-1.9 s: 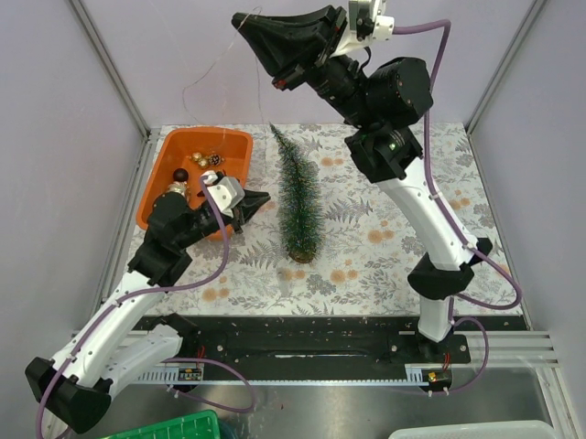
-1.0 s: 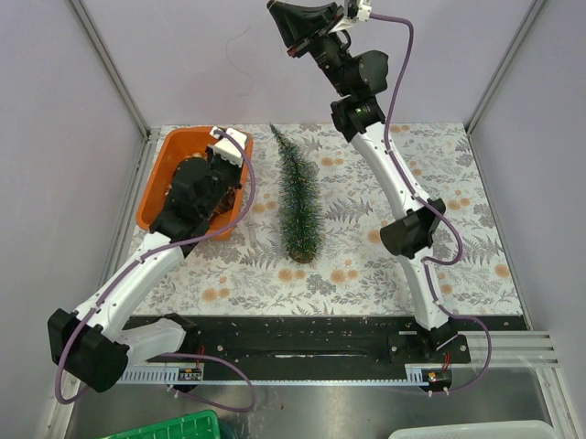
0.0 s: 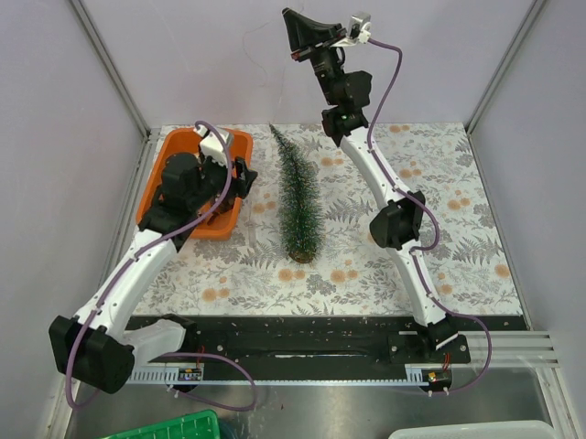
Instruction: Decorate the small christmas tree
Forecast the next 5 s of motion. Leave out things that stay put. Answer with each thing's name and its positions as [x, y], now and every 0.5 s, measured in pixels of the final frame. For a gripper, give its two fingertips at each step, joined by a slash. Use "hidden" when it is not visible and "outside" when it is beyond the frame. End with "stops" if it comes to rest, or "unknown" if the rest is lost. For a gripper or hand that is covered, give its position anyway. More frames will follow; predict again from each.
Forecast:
thin wire light string: [263, 119] [261, 119] [260, 119] [258, 119] [251, 120] [246, 123] [240, 124] [233, 126] [233, 123] [232, 119] [230, 115]
robot's left gripper: [236, 164]/[257, 172] [257, 141]/[275, 153] [279, 128]/[279, 129] [259, 126]/[259, 126] [252, 129]/[262, 141] [267, 133]/[276, 149] [271, 150]/[277, 168] [264, 127]/[272, 140] [259, 124]/[259, 124] [247, 119]/[247, 119] [240, 119]/[240, 119]
robot's right gripper: [284, 10]/[284, 10] [278, 14]/[278, 14] [276, 14]/[276, 14] [275, 14]/[275, 14] [253, 17]/[253, 17] [247, 20]/[247, 20] [235, 25]/[235, 25] [222, 34]/[222, 34] [235, 23]/[235, 23] [243, 21]/[243, 21] [243, 26]/[243, 26]

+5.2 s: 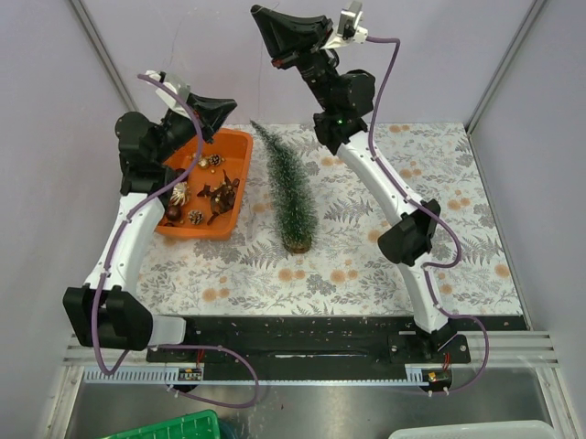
small green christmas tree: [288, 191] [285, 189] [274, 207] [271, 212] stops
thin wire light string: [231, 112] [256, 110] [252, 117] [236, 113] [243, 126] [255, 146] [259, 176] [263, 200] [266, 215] [263, 215] [254, 211]
robot's left gripper: [234, 101]/[234, 101] [239, 127]/[239, 127] [228, 137]/[228, 137] [221, 129]/[221, 129] [235, 144]/[242, 149] [204, 140]/[233, 156] [167, 141]/[202, 157] [182, 158]/[212, 195] [212, 216]/[226, 267] [224, 221]/[230, 267] [237, 227]/[234, 267]
robot's right gripper: [252, 9]/[252, 9] [265, 11]/[265, 11] [254, 15]/[254, 15] outside [265, 9]/[265, 9] [334, 41]/[334, 41] [425, 84]/[425, 84] [434, 160]/[434, 160] [387, 202]/[387, 202] [322, 213]/[322, 213] [267, 225]/[267, 225]

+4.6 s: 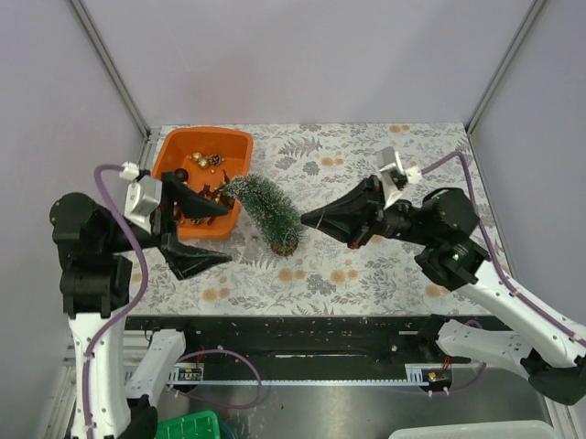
thin wire light string: [261, 215] [252, 210] [247, 208] [243, 207] [243, 206] [241, 204] [229, 193] [229, 193] [237, 201] stops
robot's left gripper: [230, 210]/[232, 253] [237, 232]/[234, 273] [217, 205]/[225, 242] [213, 214]/[224, 245] [220, 231]/[229, 259] [223, 240]/[225, 246] [194, 203]/[194, 203] [163, 192]/[163, 192] [190, 204]/[190, 204] stops
robot's right gripper: [301, 215]/[301, 215] [262, 226]/[262, 226] [249, 219]/[249, 219] [245, 216]/[245, 216] [244, 213]/[244, 213] [241, 206]/[241, 206] [243, 205]/[245, 201] [244, 207]/[249, 201] [262, 185]/[276, 171] [292, 179]/[309, 155] [299, 187]/[315, 162]

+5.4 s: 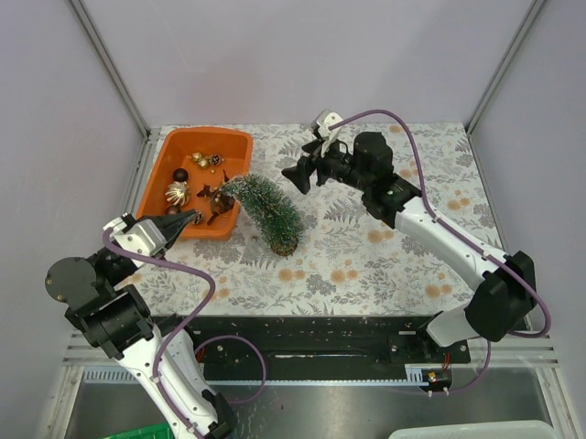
small green christmas tree: [271, 212] [271, 212] [264, 210] [267, 209] [266, 209] [265, 209] [263, 208] [261, 206] [264, 206] [269, 208] [270, 210]
thin wire light string: [237, 201] [237, 201] [235, 201] [234, 195] [233, 193] [230, 189] [227, 187] [226, 185] [228, 183] [234, 185] [243, 189]
robot's left gripper: [195, 208]/[195, 208] [194, 207]/[194, 207] [192, 205]/[192, 205] [186, 198]/[186, 198] [188, 198]/[188, 198] [179, 194]/[179, 194] [154, 181]/[154, 181] [158, 194]/[158, 194] [156, 175]/[156, 175] [158, 162]/[158, 162] [146, 131]/[146, 131]
robot's right gripper: [283, 172]/[302, 149] [275, 195]/[284, 166] [261, 194]/[266, 177] [278, 189]/[278, 189] [303, 176]/[303, 175] [279, 187]/[294, 159] [263, 199]/[275, 171] [267, 183]/[267, 181] [275, 190]/[275, 190] [279, 193]/[279, 193] [280, 197]/[280, 197]

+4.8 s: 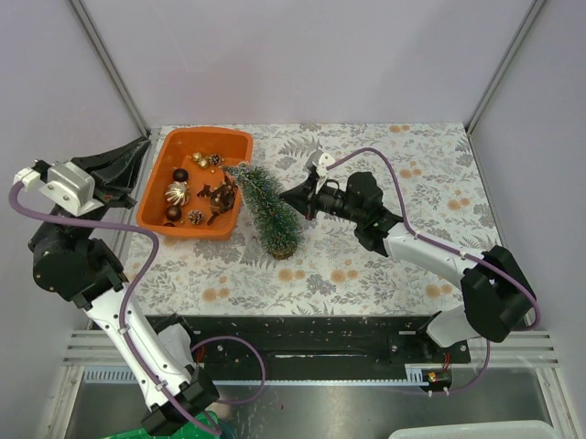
small green christmas tree: [270, 209] [272, 211] [274, 211] [277, 212] [278, 215] [279, 218] [277, 219] [270, 215] [264, 211] stops
thin wire light string: [240, 187] [248, 192] [255, 194] [261, 198] [265, 203] [268, 209] [269, 211] [265, 207] [260, 204] stops
robot's left gripper: [145, 135]/[145, 135] [157, 130]/[157, 130] [130, 91]/[130, 91] [84, 103]/[84, 103] [126, 127]/[126, 127] [208, 155]/[208, 155] [248, 105]/[248, 105] [292, 84]/[292, 84] [309, 94]/[310, 96] [308, 95]/[309, 96] [291, 113]/[294, 119]
robot's right gripper: [280, 196]/[280, 196] [281, 199]/[281, 199] [282, 199]/[282, 199] [288, 201]/[288, 201] [297, 207]/[297, 207] [296, 209]/[296, 209] [285, 214]/[285, 214] [293, 210]/[305, 195] [339, 163]/[362, 155] [333, 167]/[356, 157] [325, 195]/[344, 189]

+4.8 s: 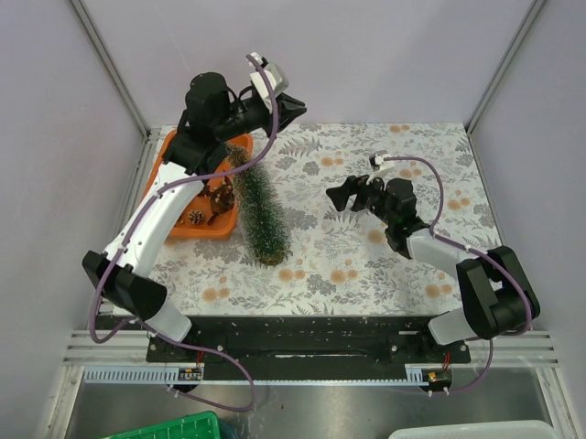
small green christmas tree: [260, 209] [259, 208] [257, 202] [257, 202] [257, 202] [242, 202] [245, 187] [269, 175] [268, 176] [272, 179] [287, 184]
thin wire light string: [257, 202] [256, 204] [253, 203] [253, 203] [253, 203] [237, 201] [240, 187] [258, 181] [258, 182] [265, 191] [278, 203]
robot's left gripper: [305, 105]/[306, 108] [199, 127]/[219, 154] [215, 206]/[225, 225] [232, 191]/[238, 211] [231, 198]/[231, 198] [184, 186]/[184, 186] [219, 174]/[220, 175] [215, 179]/[216, 180] [217, 184]/[220, 188] [263, 232]/[263, 241] [283, 264]/[276, 277]
robot's right gripper: [328, 190]/[347, 184] [316, 187]/[334, 179] [308, 178]/[326, 168] [302, 175]/[317, 162] [299, 175]/[312, 162] [299, 175]/[312, 161] [289, 167]/[301, 153] [258, 142]/[277, 132] [258, 158]/[276, 149] [271, 176]/[271, 176] [301, 172]/[301, 172]

